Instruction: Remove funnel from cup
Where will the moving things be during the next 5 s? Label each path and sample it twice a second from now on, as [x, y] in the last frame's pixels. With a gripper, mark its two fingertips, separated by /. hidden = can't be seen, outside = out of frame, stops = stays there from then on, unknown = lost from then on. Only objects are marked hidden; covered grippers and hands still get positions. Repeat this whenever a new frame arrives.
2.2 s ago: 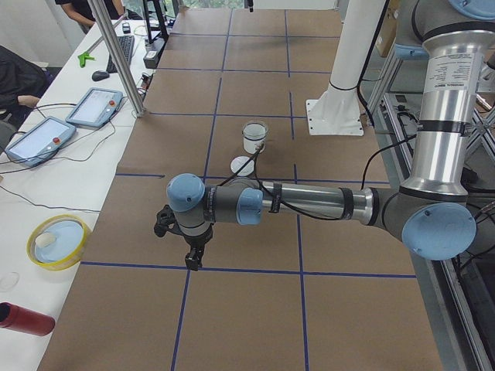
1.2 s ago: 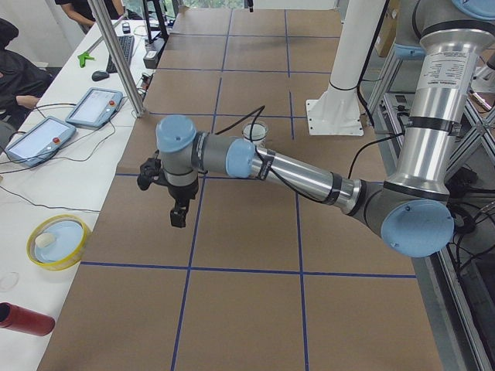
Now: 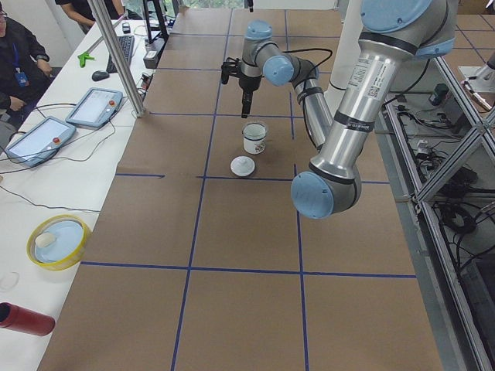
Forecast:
clear glass funnel: [255, 131] [255, 131] [255, 131] [255, 131] [245, 122] [232, 112] [219, 101] [208, 113] [198, 128] [190, 141] [189, 148]
robot's left gripper: [244, 118]/[245, 102] [251, 121]/[252, 108] [251, 128]/[252, 116] [250, 129]/[251, 120] [252, 121]/[252, 121] [245, 106]/[245, 105] [218, 90]/[218, 90] [186, 91]/[185, 90] [178, 114]/[177, 113] [187, 132]/[186, 132] [184, 139]/[184, 138]

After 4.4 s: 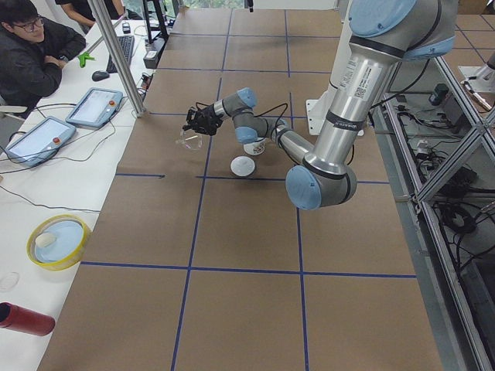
clear glass funnel: [190, 140] [189, 146] [188, 153] stops
robot's left gripper: [185, 130]/[185, 129] [186, 137]/[185, 136] [182, 142]/[181, 141] [188, 149]/[179, 137] [201, 145]/[191, 128] [220, 145]/[213, 128] [235, 156]/[232, 139] [239, 166]/[237, 150] [245, 167]/[242, 153] stops

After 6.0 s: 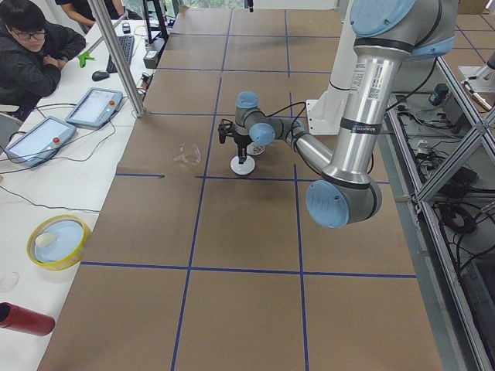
round white lid: [243, 165] [239, 150] [234, 135] [245, 126] [253, 126] [254, 127] stops
robot's left gripper: [241, 164]/[241, 158] [229, 153]/[229, 148] [227, 132]/[227, 127] [244, 124]/[243, 119] [254, 124]/[252, 120] [254, 126]/[252, 121] [253, 127]/[251, 122] [253, 128]/[252, 123] [254, 128]/[252, 123] [255, 129]/[251, 116] [238, 125]/[236, 111]

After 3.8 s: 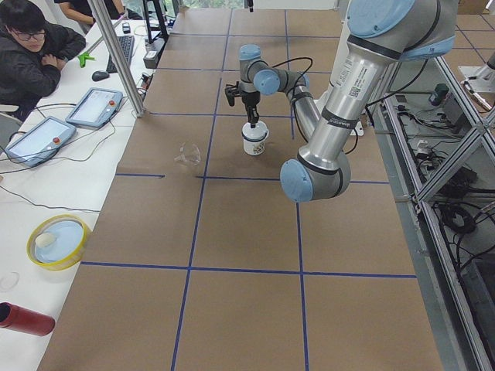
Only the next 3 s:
robot's left gripper: [254, 128]/[252, 124] [255, 129]/[251, 119] [249, 125]/[245, 112] [214, 134]/[216, 120] [181, 180]/[189, 162] [179, 253]/[192, 229] [193, 273]/[204, 246]

